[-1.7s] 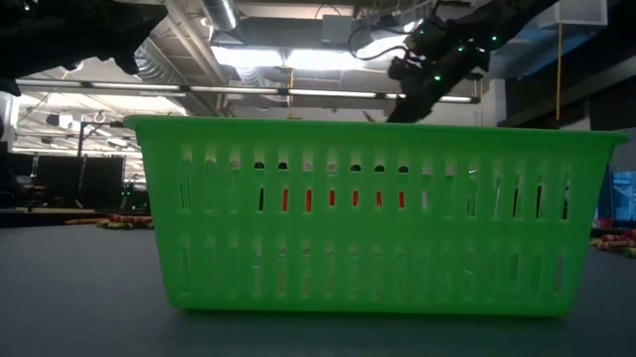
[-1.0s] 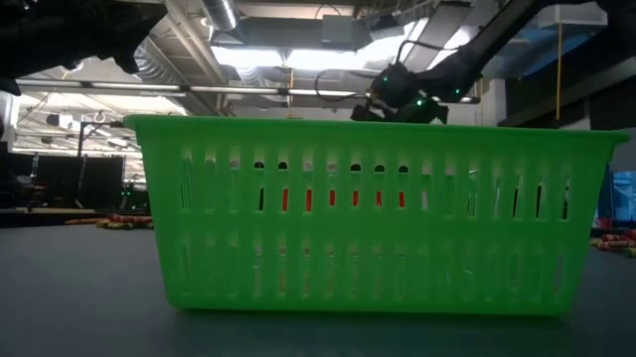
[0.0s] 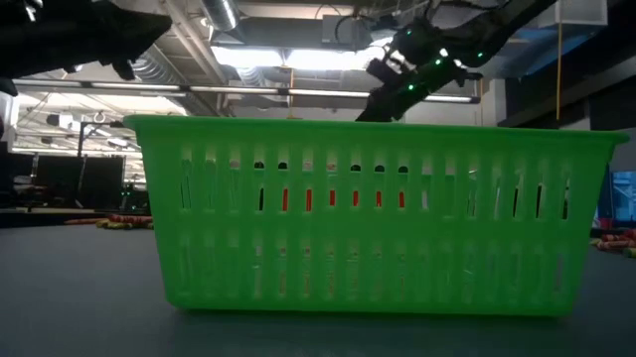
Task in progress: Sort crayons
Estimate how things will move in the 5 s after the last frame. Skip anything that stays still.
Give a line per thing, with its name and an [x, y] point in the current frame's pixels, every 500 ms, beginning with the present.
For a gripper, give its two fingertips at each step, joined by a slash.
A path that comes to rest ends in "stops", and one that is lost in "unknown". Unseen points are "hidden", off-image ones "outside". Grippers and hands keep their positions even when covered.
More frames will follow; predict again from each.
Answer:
robot's left gripper: [174, 26]/[173, 23] [201, 61]/[203, 56] [224, 103]/[229, 101] [225, 171]/[229, 171] [213, 214]/[217, 215] [216, 226]/[219, 226] [219, 226]/[219, 226] [242, 198]/[242, 198] [307, 124]/[308, 124] [317, 160]/[317, 160] [318, 166]/[320, 166]
robot's right gripper: [350, 121]/[354, 121] [373, 90]/[375, 91] [376, 76]/[376, 79] [378, 72]/[377, 76] [380, 72]/[378, 76] [382, 76]/[379, 78] [382, 76]/[379, 78] [381, 74]/[378, 75] stops

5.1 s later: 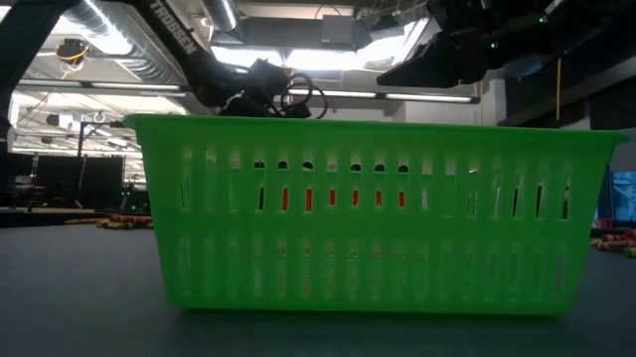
robot's left gripper: [318, 166]/[321, 166] [290, 150]/[295, 151] [245, 200]/[250, 202] [244, 207]/[250, 208] [244, 214]/[249, 214] [242, 228]/[248, 229] [244, 230]/[246, 230] [254, 198]/[255, 198] [313, 148]/[313, 148] [316, 170]/[317, 170] [307, 149]/[311, 148]
robot's right gripper: [380, 71]/[377, 73] [380, 72]/[377, 73] [380, 71]/[377, 73] [380, 71]/[377, 73] [378, 68]/[376, 69] [378, 67]/[376, 69] [378, 67]/[376, 69] [378, 67]/[376, 69] [378, 64]/[375, 66] stops

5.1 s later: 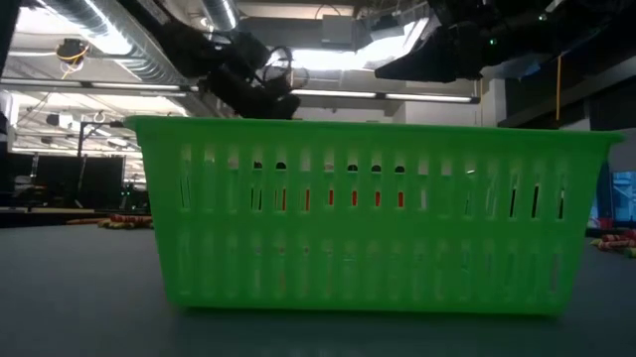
robot's left gripper: [299, 145]/[303, 144] [250, 176]/[255, 176] [246, 202]/[251, 201] [241, 222]/[247, 222] [234, 224]/[239, 225] [237, 225]/[240, 225] [239, 224]/[239, 224] [258, 180]/[258, 180] [316, 158]/[317, 158] [327, 177]/[329, 177] [307, 150]/[312, 150]

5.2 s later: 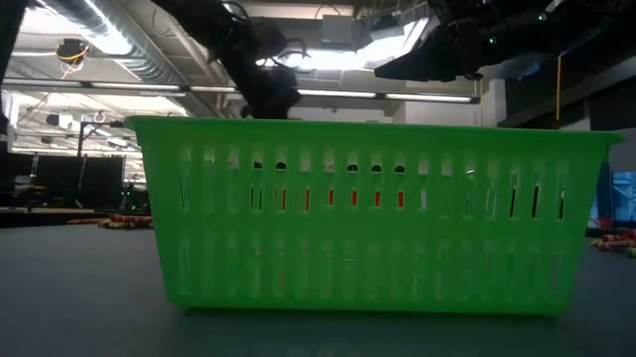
robot's left gripper: [284, 139]/[289, 139] [238, 171]/[243, 172] [230, 208]/[236, 208] [221, 222]/[227, 223] [220, 218]/[226, 219] [217, 222]/[224, 223] [220, 228]/[225, 229] [222, 229]/[222, 229] [240, 194]/[241, 194] [304, 150]/[304, 150] [319, 174]/[319, 174]

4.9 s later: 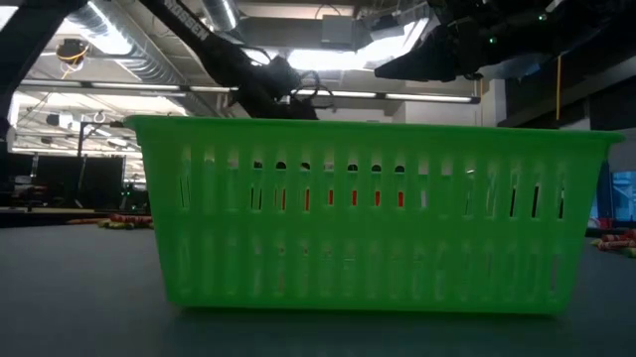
robot's left gripper: [316, 169]/[317, 169] [315, 186]/[318, 185] [304, 158]/[309, 157] [244, 164]/[248, 164] [218, 181]/[224, 181] [205, 208]/[211, 207] [200, 218]/[207, 217] [196, 223]/[203, 222] [199, 224]/[205, 224] [205, 223]/[205, 223] [239, 199]/[240, 199]

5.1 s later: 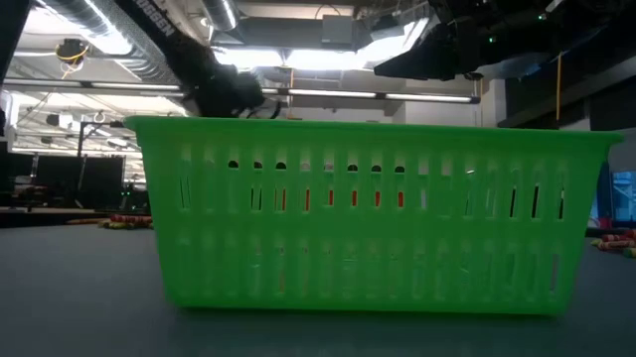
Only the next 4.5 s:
robot's left gripper: [254, 187]/[255, 187] [310, 154]/[310, 153] [325, 174]/[325, 174] [311, 178]/[315, 178] [252, 169]/[257, 169] [203, 200]/[209, 201] [189, 217]/[195, 219] [193, 224]/[200, 225] [196, 224]/[197, 224] [236, 185]/[236, 185]

